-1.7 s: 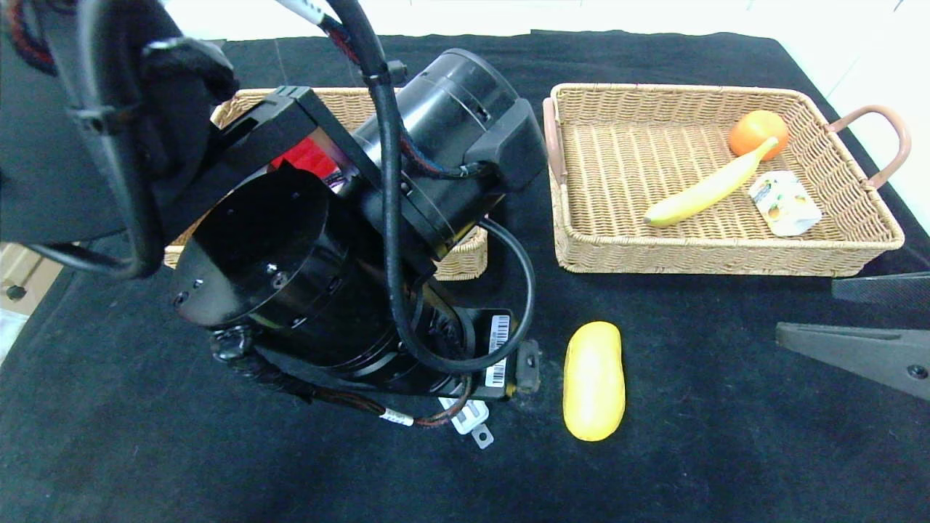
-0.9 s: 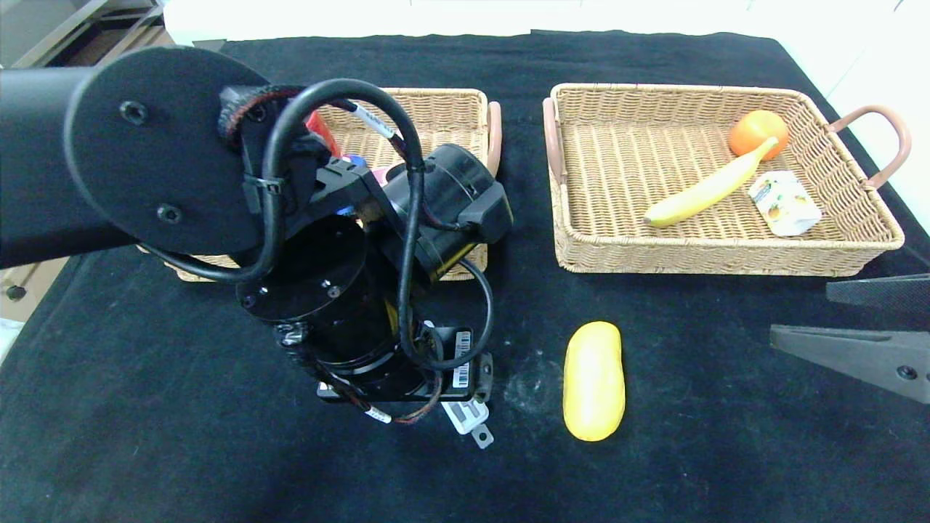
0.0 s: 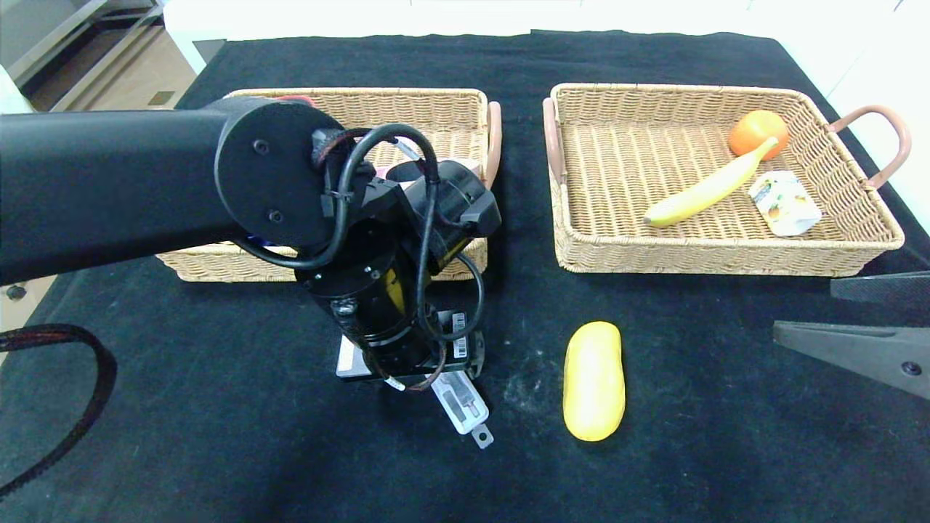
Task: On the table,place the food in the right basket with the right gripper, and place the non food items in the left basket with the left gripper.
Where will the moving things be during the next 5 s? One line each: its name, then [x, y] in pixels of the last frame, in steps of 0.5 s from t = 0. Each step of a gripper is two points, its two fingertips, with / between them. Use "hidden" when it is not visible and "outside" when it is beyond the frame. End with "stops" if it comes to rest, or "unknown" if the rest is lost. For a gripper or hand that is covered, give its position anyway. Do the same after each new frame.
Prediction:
clear plastic tool case: [452, 391] [452, 391] [436, 394] [429, 396] [431, 395] [414, 369] [382, 296] [350, 208] [340, 190] [330, 172] [330, 159]
left gripper: [474, 360]/[384, 354] [474, 360]/[388, 357] [450, 363]/[406, 363] [440, 365]/[412, 365] [443, 364]/[413, 364] [433, 342]/[399, 338] [404, 269]/[370, 262] [371, 179]/[338, 169] [358, 162]/[332, 151] [345, 145]/[325, 134] [337, 132]/[319, 117]

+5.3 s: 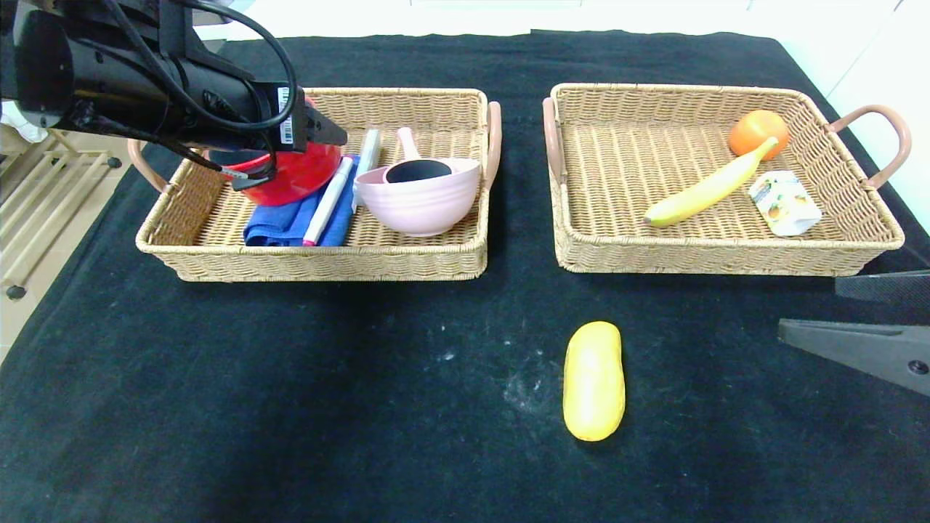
left gripper: [349, 138]/[314, 110] [343, 136]/[295, 107] [317, 174]/[250, 142] [252, 263]/[177, 219] [233, 357]/[161, 289] [268, 383]/[200, 303] [278, 397]/[212, 309] [276, 385]/[208, 298] [274, 390]/[205, 301] [275, 393]/[207, 304] [278, 395]/[211, 307]
right gripper: [777, 328]/[834, 285] [779, 328]/[836, 285] [775, 325]/[836, 283] [771, 323]/[833, 281] [757, 330]/[820, 289] [736, 340]/[799, 298] [702, 344]/[773, 298] [624, 355]/[709, 313] [565, 362]/[661, 335] [545, 369]/[647, 357] [541, 381]/[642, 375]

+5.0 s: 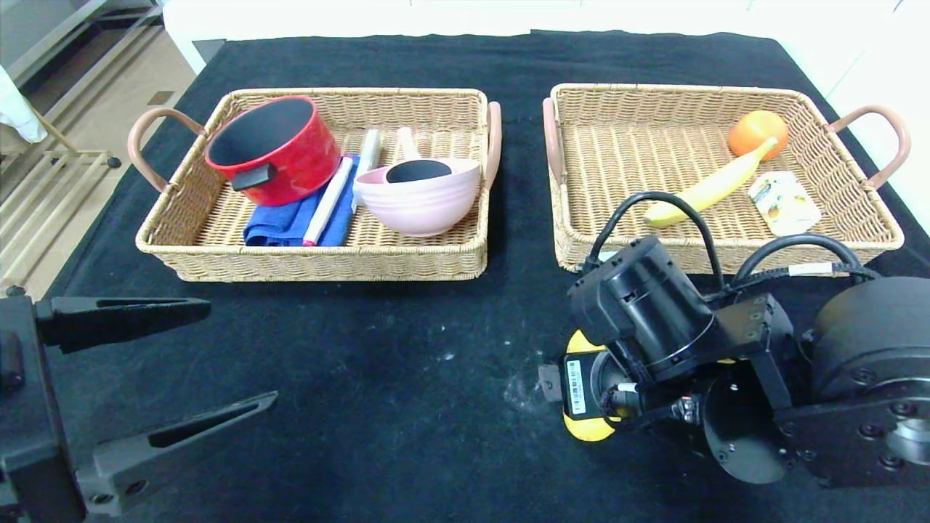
yellow mango: [593, 381] [594, 382] [601, 368] [610, 351] [648, 256] [686, 148] [690, 107] [678, 117] [666, 132] [653, 146] [641, 159]
right gripper: [541, 381]/[642, 375] [556, 381]/[628, 377] [563, 365]/[631, 360] [568, 346]/[639, 337] [602, 251]/[668, 240] [640, 142]/[703, 137] [650, 101]/[709, 99] [644, 112]/[700, 106] [644, 125]/[698, 114] [647, 135]/[699, 120] [649, 145]/[700, 126]

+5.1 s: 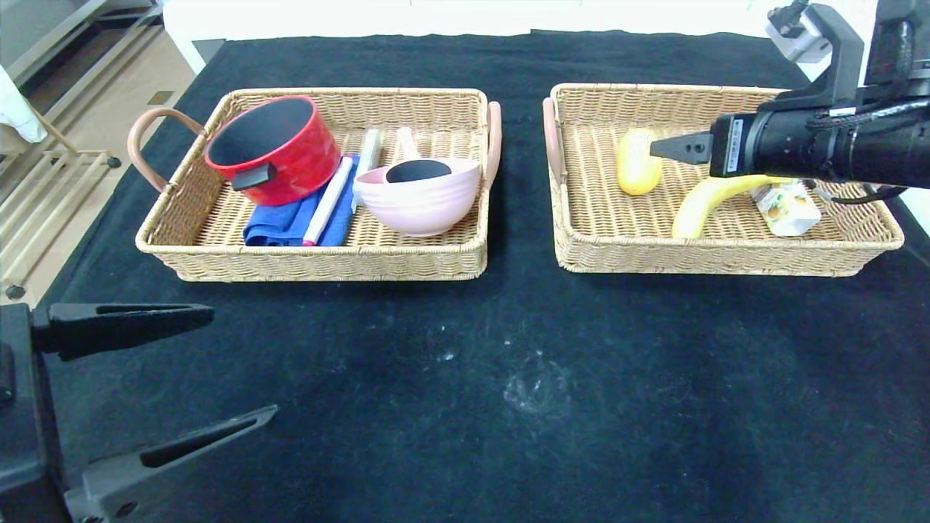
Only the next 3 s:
left gripper: [278, 408]/[214, 314] [230, 418]/[163, 316] [142, 443]/[77, 336] [61, 465]/[0, 356] outside outside outside
right gripper: [650, 147]/[700, 126] [718, 191]/[785, 171] outside outside outside outside outside

